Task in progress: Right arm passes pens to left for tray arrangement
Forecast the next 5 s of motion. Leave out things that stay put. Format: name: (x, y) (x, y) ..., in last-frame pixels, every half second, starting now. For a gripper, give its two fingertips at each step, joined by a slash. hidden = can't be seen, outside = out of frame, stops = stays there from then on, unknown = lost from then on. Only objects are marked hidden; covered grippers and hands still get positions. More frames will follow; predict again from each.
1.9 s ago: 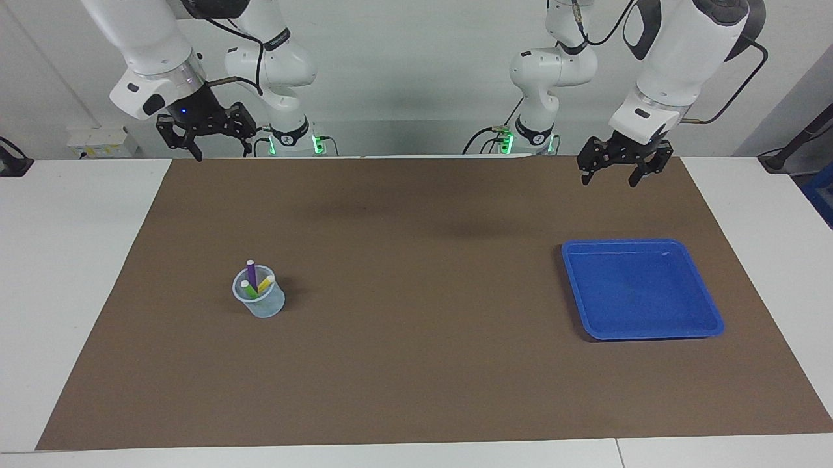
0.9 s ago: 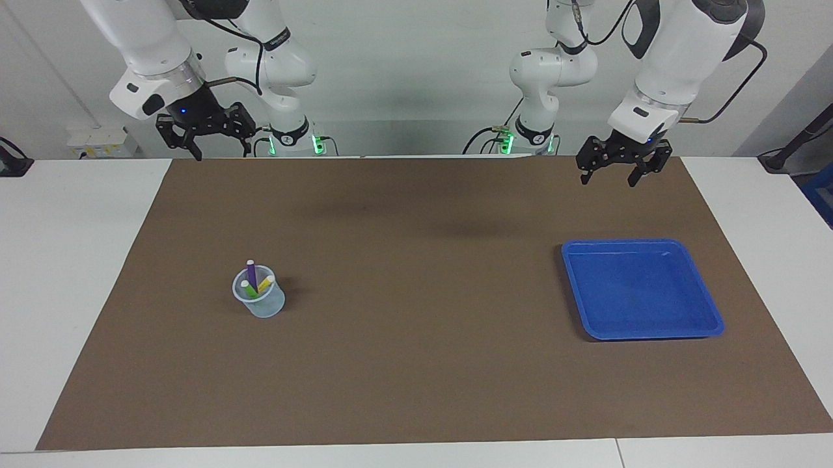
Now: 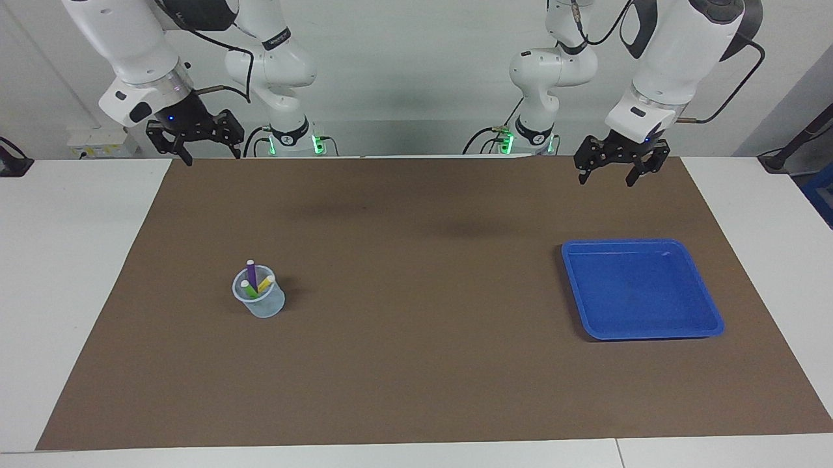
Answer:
robot's left gripper: (584, 181)/(628, 183) (580, 182)/(622, 179) (566, 183)/(605, 175) (563, 186)/(594, 172) (559, 192)/(581, 172) (550, 190)/(569, 168) (549, 194)/(563, 170) (542, 197)/(551, 173) (535, 201)/(540, 176) (523, 205)/(525, 180) (513, 210)/(511, 185)
robot's right gripper: (193, 162)/(237, 156) (191, 163)/(236, 157) (192, 162)/(237, 156) (188, 170)/(234, 164) (192, 221)/(237, 212) (202, 269)/(246, 260) (226, 289)/(263, 280) (233, 292)/(256, 286) (238, 291)/(255, 286) (243, 290)/(251, 288) (236, 278)/(244, 276)

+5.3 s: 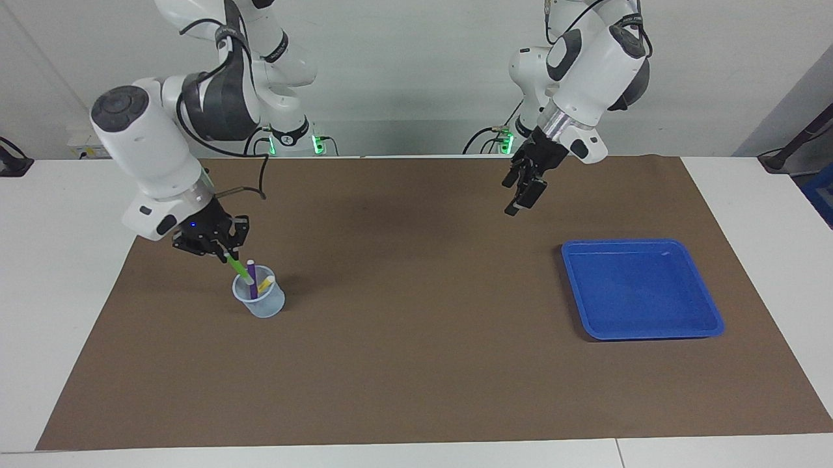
green pen: (239, 269) (258, 231) (329, 235) (413, 241) (423, 241) (435, 243) stops
robot's left gripper: (505, 214)/(500, 189) (490, 213)/(484, 187) (458, 206)/(448, 180) (432, 221)/(416, 195) (434, 242)/(412, 217) (437, 257)/(412, 232) (434, 258)/(413, 237) (442, 260)/(425, 240) (434, 256)/(423, 243) (439, 256)/(430, 242) (435, 247)/(431, 241)
robot's right gripper: (222, 243)/(231, 241) (259, 217)/(268, 215) (353, 227)/(360, 226) (399, 229)/(405, 229) (403, 231)/(409, 232) (415, 229)/(421, 229) stops

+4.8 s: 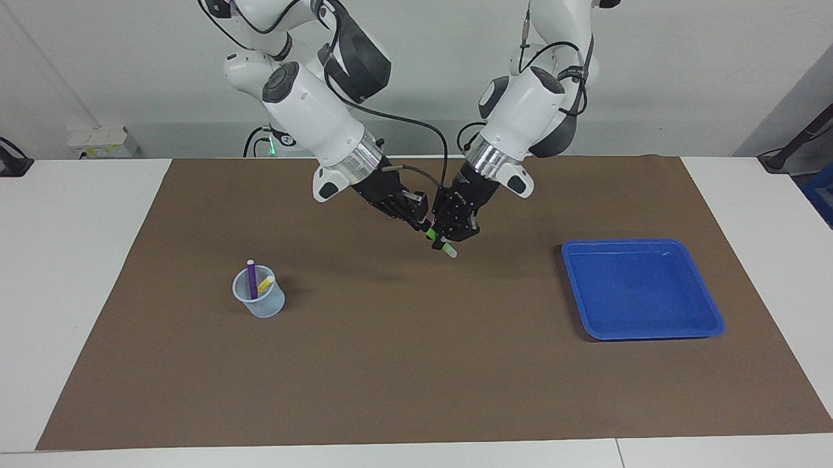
green pen: (440, 241) (440, 241) (441, 242) (467, 241) (521, 240) (578, 241) (632, 244) (664, 255) (683, 271) (677, 285) (672, 288)
robot's left gripper: (436, 249)/(431, 240) (434, 246)/(431, 241) (437, 247)/(434, 242) (461, 249)/(460, 243) (517, 245)/(519, 240) (574, 245)/(579, 242) (622, 244)/(629, 243) (668, 248)/(676, 248) (680, 268)/(688, 268) (672, 283)/(679, 283) (666, 288)/(673, 287)
robot's right gripper: (420, 227)/(426, 228) (420, 228)/(426, 229) (404, 227)/(428, 230) (319, 217)/(354, 220) (240, 217)/(278, 218) (227, 209)/(267, 209) (222, 211)/(263, 209) (208, 212)/(252, 209) (205, 201)/(249, 197) stops

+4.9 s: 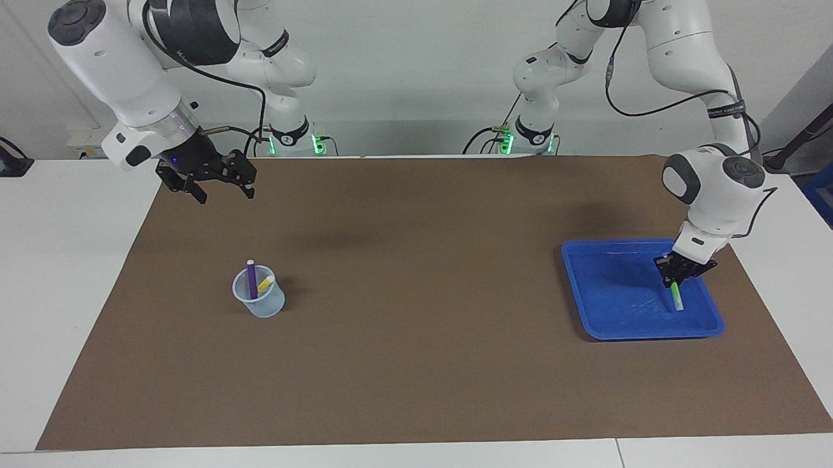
robot's left gripper: (668, 286)/(675, 286) (659, 290)/(667, 289) (664, 285)/(683, 284) (663, 278)/(686, 275) (602, 256)/(628, 245) (529, 244)/(554, 225) (496, 225)/(513, 204) (464, 219)/(478, 196) (444, 227)/(450, 202) (443, 232)/(442, 206) (443, 233)/(441, 207)
robot's right gripper: (206, 200)/(251, 195) (207, 200)/(251, 195) (207, 200)/(251, 195) (207, 200)/(251, 195) (207, 200)/(251, 195) (198, 200)/(243, 196) (192, 205)/(235, 203) (193, 242)/(239, 236) (225, 263)/(265, 257) (236, 264)/(260, 260) (237, 266)/(259, 263)

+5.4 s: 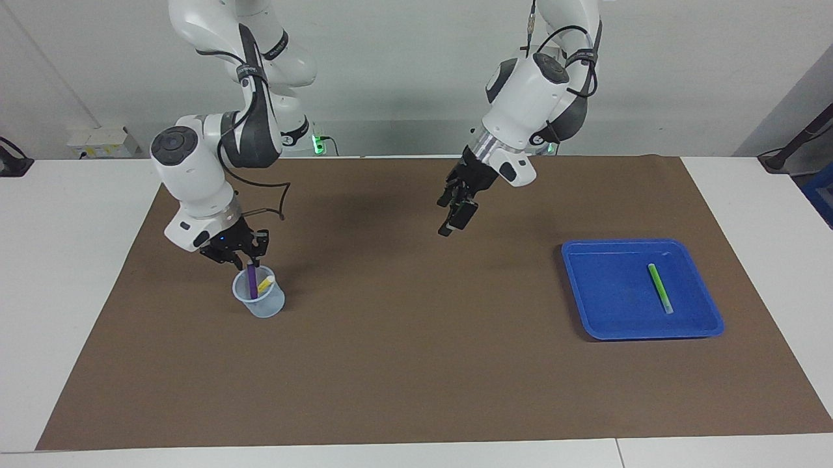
purple pen: (254, 286) (254, 286) (254, 286) (254, 286) (254, 286) (250, 283) (238, 259) (294, 244) (346, 230) (381, 227) (394, 227)
robot's left gripper: (443, 234)/(441, 207) (443, 234)/(441, 208) (443, 235)/(441, 208) (442, 234)/(439, 207) (442, 234)/(439, 208) (442, 235)/(439, 208) (442, 235)/(439, 209) (441, 235)/(438, 209) (423, 228)/(417, 205) (412, 224)/(400, 201) (404, 230)/(388, 207)
robot's right gripper: (241, 267)/(258, 264) (242, 269)/(256, 266) (243, 269)/(255, 267) (245, 269)/(255, 267) (245, 269)/(253, 267) (238, 259)/(246, 258) (226, 208)/(235, 206) (274, 205)/(281, 204) (339, 205)/(344, 205) (362, 202)/(367, 201) (383, 203)/(388, 203)

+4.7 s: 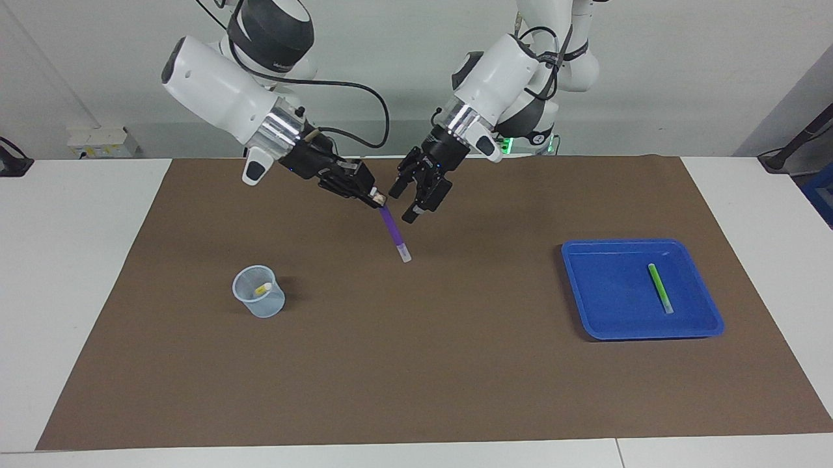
purple pen: (392, 227) (396, 226) (396, 226) (395, 225) (394, 223) (394, 223) (407, 233) (438, 242) (473, 247) (540, 248) (594, 249)
robot's left gripper: (406, 220)/(392, 197) (405, 237)/(389, 214) (400, 236)/(389, 221) (395, 233)/(390, 227) (394, 233)/(390, 227) (396, 234)/(392, 229) (409, 242)/(407, 237) (442, 252)/(443, 247) (489, 254)/(491, 250) (536, 252)/(540, 249) (584, 249)/(590, 247)
robot's right gripper: (380, 204)/(385, 203) (382, 203)/(387, 202) (382, 203)/(387, 202) (380, 205)/(385, 204) (379, 205)/(385, 204) (359, 206)/(383, 202) (285, 214)/(319, 210) (213, 213)/(256, 214) (194, 206)/(238, 207) (190, 204)/(233, 204) (190, 201)/(234, 201)

